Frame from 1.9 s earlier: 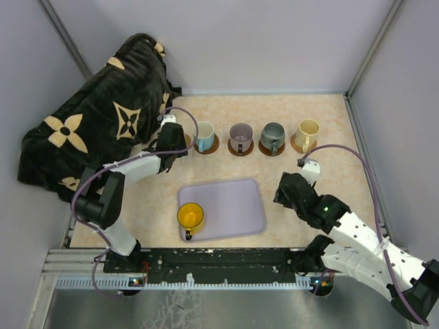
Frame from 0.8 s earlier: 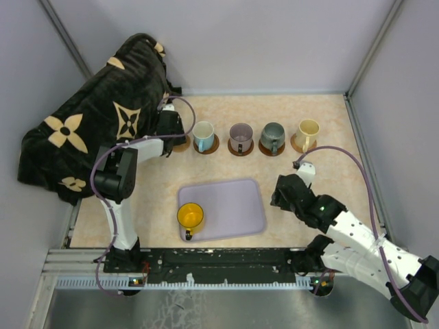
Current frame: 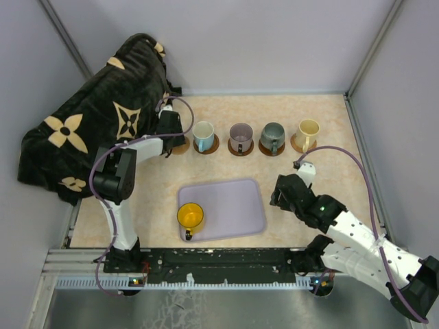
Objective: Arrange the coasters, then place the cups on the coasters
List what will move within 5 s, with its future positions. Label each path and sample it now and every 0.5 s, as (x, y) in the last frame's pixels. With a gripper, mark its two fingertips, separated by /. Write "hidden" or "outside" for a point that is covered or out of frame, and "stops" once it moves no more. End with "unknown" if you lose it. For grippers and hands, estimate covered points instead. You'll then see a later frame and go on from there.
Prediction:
yellow mug with black handle: (191, 218) (191, 218) (191, 218) (191, 218) (191, 218) (191, 218) (188, 217) (188, 217) (188, 216) (191, 211) (194, 206)
robot's left gripper: (172, 142)/(181, 139) (169, 143)/(178, 140) (170, 142)/(180, 139) (165, 140)/(177, 137) (170, 178)/(184, 176) (167, 199)/(180, 196) (166, 212)/(178, 211) (170, 223)/(183, 221) (180, 230)/(193, 230) (186, 226)/(191, 226) (191, 220)/(193, 220)
robot's right gripper: (273, 195)/(288, 198) (273, 195)/(288, 198) (272, 195)/(287, 198) (265, 204)/(278, 206) (258, 206)/(271, 208) (260, 210)/(266, 210) (261, 215)/(261, 215) (261, 220)/(261, 220) stops

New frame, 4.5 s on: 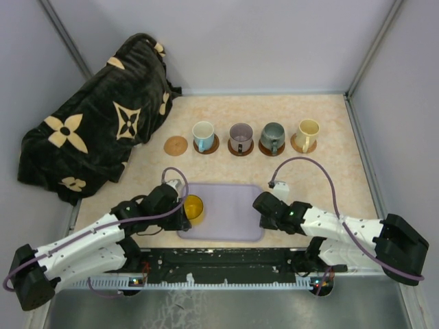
yellow mug with black handle: (191, 210) (194, 205) (196, 194) (187, 179) (172, 162) (170, 150) (166, 140) (167, 136) (171, 137) stops
robot's left gripper: (186, 226)/(191, 226) (191, 220)/(193, 220) (193, 206)/(195, 206) (182, 187)/(185, 187) (165, 167)/(168, 166) (164, 153)/(167, 153) (163, 145)/(166, 145) (163, 141)/(166, 141) (167, 143)/(170, 143) stops
robot's right gripper: (263, 221)/(263, 221) (261, 221)/(264, 221) (259, 221)/(272, 223) (270, 221)/(284, 223) (269, 219)/(284, 221) (267, 216)/(282, 218) (267, 215)/(282, 217) (266, 215)/(281, 216) (264, 212)/(278, 214) stops

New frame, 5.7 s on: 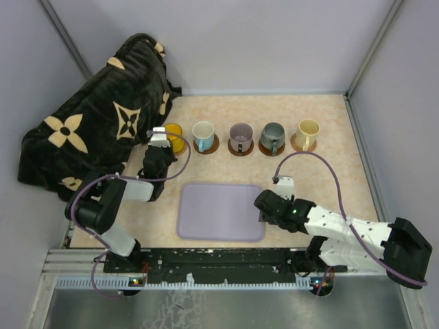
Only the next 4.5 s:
robot's left gripper: (168, 142)/(170, 142) (168, 142)/(171, 142) (167, 144)/(170, 144) (165, 143)/(173, 142) (165, 144)/(174, 143) (151, 138)/(172, 134) (140, 153)/(162, 147) (140, 167)/(161, 161) (129, 167)/(152, 161) (120, 167)/(144, 162)
robot's right gripper: (263, 213)/(278, 214) (263, 213)/(277, 214) (262, 213)/(277, 214) (262, 213)/(276, 214) (262, 213)/(276, 214) (262, 213)/(276, 214) (264, 201)/(278, 203) (293, 186)/(311, 193) (321, 174)/(345, 190) (338, 175)/(362, 194)

